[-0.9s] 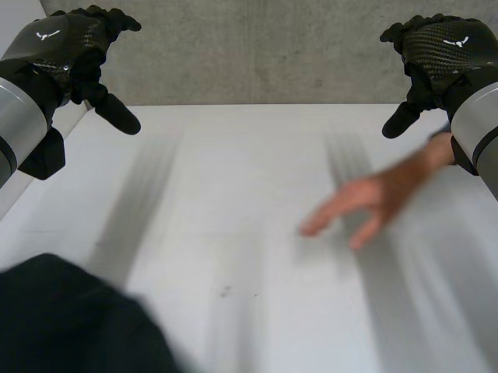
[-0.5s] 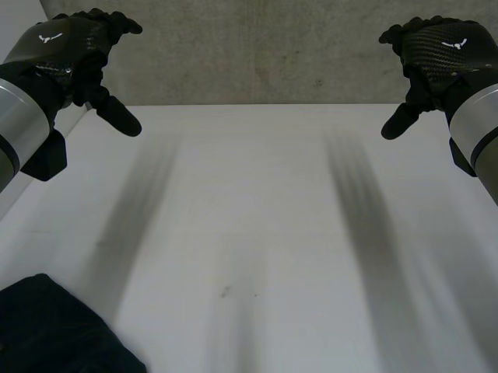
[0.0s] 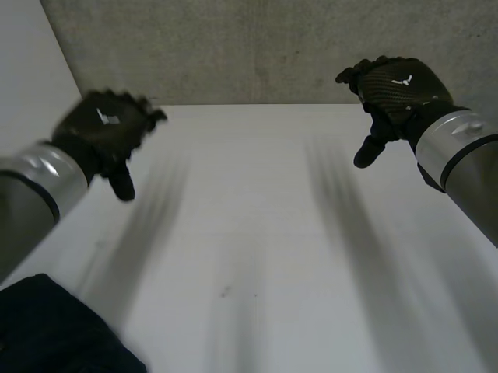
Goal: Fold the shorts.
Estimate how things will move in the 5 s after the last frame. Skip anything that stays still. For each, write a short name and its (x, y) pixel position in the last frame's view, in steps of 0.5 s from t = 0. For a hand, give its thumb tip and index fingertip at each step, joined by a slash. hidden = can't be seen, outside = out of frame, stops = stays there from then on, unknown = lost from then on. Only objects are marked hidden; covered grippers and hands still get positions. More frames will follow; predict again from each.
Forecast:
dark shorts: (53, 336) (53, 336) (53, 336) (64, 328) (119, 291) (174, 254) (209, 234) (209, 234) (209, 234) (148, 201) (187, 202)
left black-gloved robot hand: (127, 197)/(164, 117) (109, 312)/(163, 281) (107, 333)/(157, 310) (115, 336)/(161, 317) (163, 266)/(198, 241) (211, 196)/(235, 164) (251, 171)/(278, 128) (100, 233)/(146, 186) (84, 258)/(123, 213) (57, 119)/(72, 92) (175, 147)/(201, 106)
right black-gloved robot hand: (359, 163)/(338, 80) (350, 176)/(328, 97) (349, 178)/(327, 99) (349, 179)/(326, 100) (350, 176)/(328, 97) (352, 173)/(330, 94) (356, 169)/(336, 89) (324, 213)/(298, 140) (325, 218)/(297, 147) (326, 216)/(298, 145) (363, 185)/(343, 111)

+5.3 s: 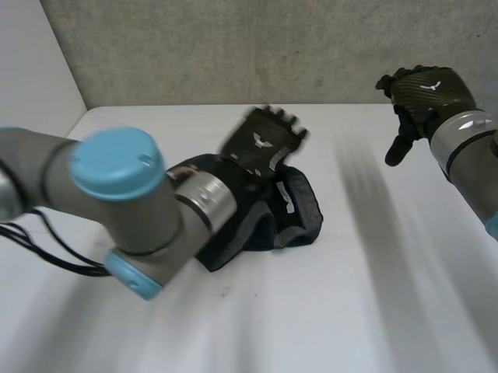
dark shorts: (225, 207) (225, 207) (222, 203) (233, 195) (265, 182) (289, 171) (289, 171) (289, 171) (289, 168) (289, 164) (284, 181)
left black-gloved robot hand: (268, 189)/(305, 134) (128, 220)/(159, 168) (122, 220)/(141, 163) (130, 216)/(145, 157) (161, 203)/(182, 149) (188, 192)/(213, 144) (198, 189)/(218, 152) (209, 186)/(223, 159) (206, 180)/(221, 152) (203, 174)/(219, 144) (193, 193)/(209, 166)
right black-gloved robot hand: (391, 162)/(377, 86) (300, 221)/(275, 154) (270, 192)/(245, 143) (266, 189)/(244, 148) (299, 224)/(287, 178) (327, 252)/(322, 203) (330, 249)/(324, 210) (334, 246)/(326, 216) (333, 236)/(326, 209) (333, 227)/(325, 202) (342, 232)/(332, 208)

